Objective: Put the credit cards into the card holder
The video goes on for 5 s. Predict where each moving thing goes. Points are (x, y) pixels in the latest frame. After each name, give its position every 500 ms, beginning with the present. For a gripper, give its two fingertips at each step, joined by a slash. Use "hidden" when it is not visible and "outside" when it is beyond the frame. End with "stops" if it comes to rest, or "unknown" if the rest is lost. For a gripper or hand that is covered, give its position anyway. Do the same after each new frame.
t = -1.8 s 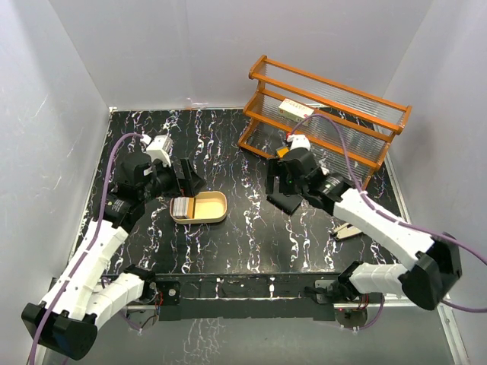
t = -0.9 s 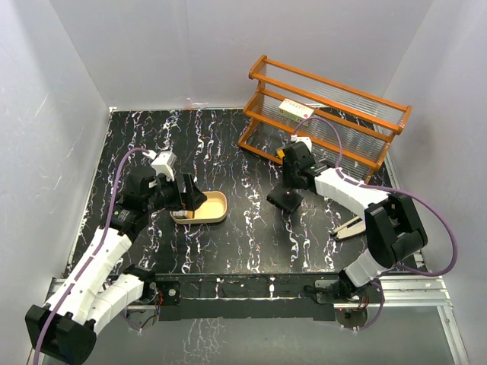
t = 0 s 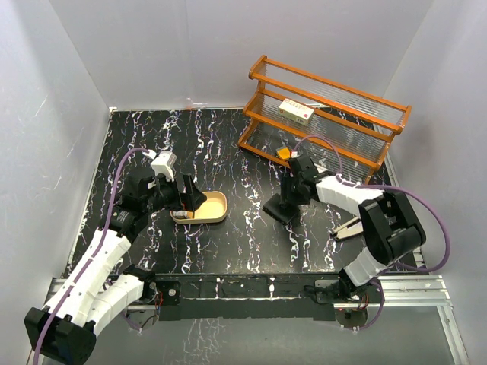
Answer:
black card holder wallet: (281, 209) (270, 218) stops
robot's right gripper: (280, 202)/(293, 203) (265, 221)/(279, 223) (268, 212)/(278, 214) (267, 215)/(277, 217) (266, 219)/(276, 220) (269, 220)/(272, 220) (270, 220)/(272, 220) (265, 212)/(272, 212) (269, 215)/(274, 215) (273, 216)/(275, 216) (269, 216)/(277, 216)

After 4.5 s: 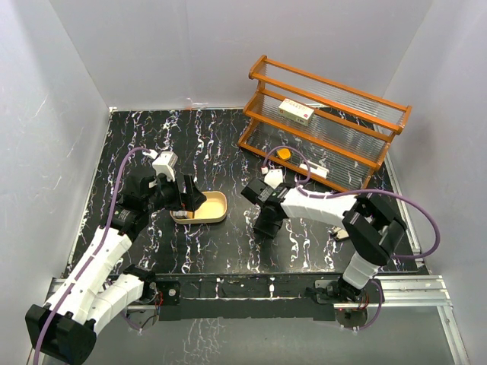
black card holder wallet: (269, 221) (269, 221) (269, 221) (262, 217) (259, 216) (261, 218) (263, 221) (266, 222) stops
robot's left gripper: (183, 194)/(205, 196) (183, 194)/(205, 196) (183, 194)/(205, 196) (187, 197)/(207, 198) (204, 205)/(221, 205) (214, 208)/(231, 208) (224, 210)/(241, 210) (235, 215)/(252, 215) (240, 217)/(257, 216) (253, 218)/(268, 215) (253, 221)/(266, 219)
robot's right gripper: (273, 216)/(275, 216) (269, 216)/(277, 216) (274, 220)/(277, 220) (271, 215)/(274, 215) (258, 202)/(260, 202) (271, 209)/(273, 209) (293, 219)/(296, 220) (300, 225)/(302, 226) (301, 226)/(303, 227) (300, 226)/(302, 227) (290, 209)/(299, 211)

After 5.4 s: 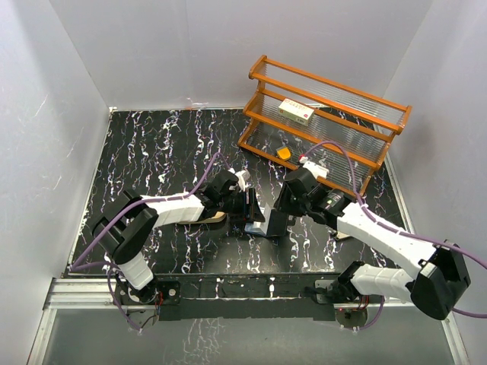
black card holder wallet: (267, 223) (268, 223) (268, 224) (269, 224) (271, 223) (264, 227) (258, 230) stops
robot's left gripper: (254, 221)/(264, 220) (244, 213)/(261, 212) (244, 215)/(259, 214) (246, 220)/(260, 219) (254, 220)/(261, 219) (252, 224)/(253, 224) (241, 228)/(242, 228) stops
robot's right gripper: (276, 205)/(283, 207) (273, 218)/(278, 219) (276, 224)/(280, 225) (277, 224)/(280, 225) (277, 224)/(280, 225) (272, 226)/(279, 227) (253, 223)/(267, 226) (247, 224)/(261, 228) (244, 223)/(257, 227) (252, 224)/(267, 228) (258, 213)/(274, 217)

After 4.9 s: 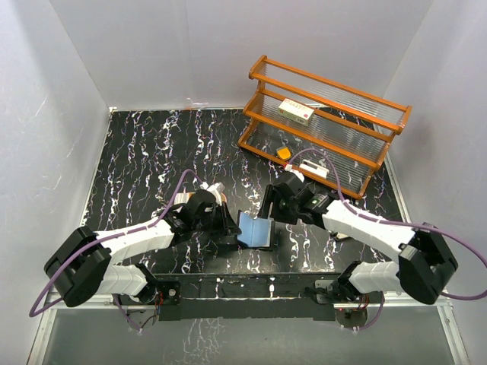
robot's left gripper: (240, 231)/(241, 231) (242, 232)/(243, 232) (243, 237)/(249, 235) (215, 213)/(230, 211) (176, 206)/(196, 203) (168, 203)/(192, 202) (167, 201)/(189, 201) (174, 199)/(193, 199) (169, 200)/(191, 200) stops
robot's right gripper: (259, 215)/(276, 219) (259, 221)/(272, 225) (256, 228)/(272, 231) stops

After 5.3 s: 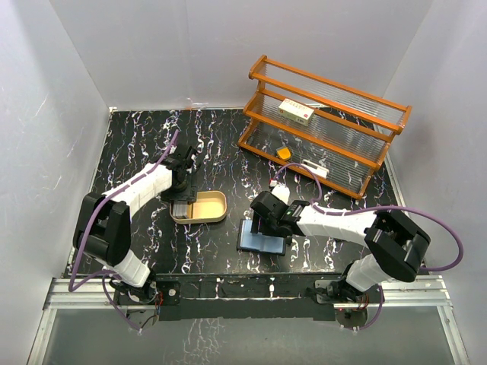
beige oval tray: (198, 207) (197, 207) (197, 207) (197, 207) (196, 207) (195, 206) (193, 205) (192, 204) stops
stack of credit cards: (183, 207) (182, 207) (181, 207) (181, 207) (180, 207) (179, 207) (177, 207) (176, 207) stops
robot's left gripper: (171, 201)/(187, 202) (172, 199)/(185, 200) (173, 199)/(185, 200) (169, 200)/(188, 201) (168, 202)/(187, 203) (169, 202)/(186, 202) (167, 206)/(183, 203) (166, 204)/(181, 202) (165, 201)/(178, 199) (164, 199)/(177, 197) (162, 199)/(176, 197)

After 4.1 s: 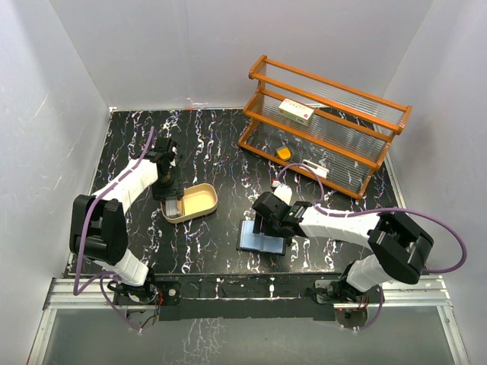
robot's left gripper: (165, 200)/(177, 199) (163, 199)/(176, 197) (162, 199)/(176, 197) (161, 198)/(175, 196) (160, 196)/(174, 195) (162, 195)/(174, 194) (160, 194)/(173, 193) (161, 193)/(173, 192) (155, 191)/(164, 189) (155, 193)/(162, 189) (157, 195)/(162, 193)

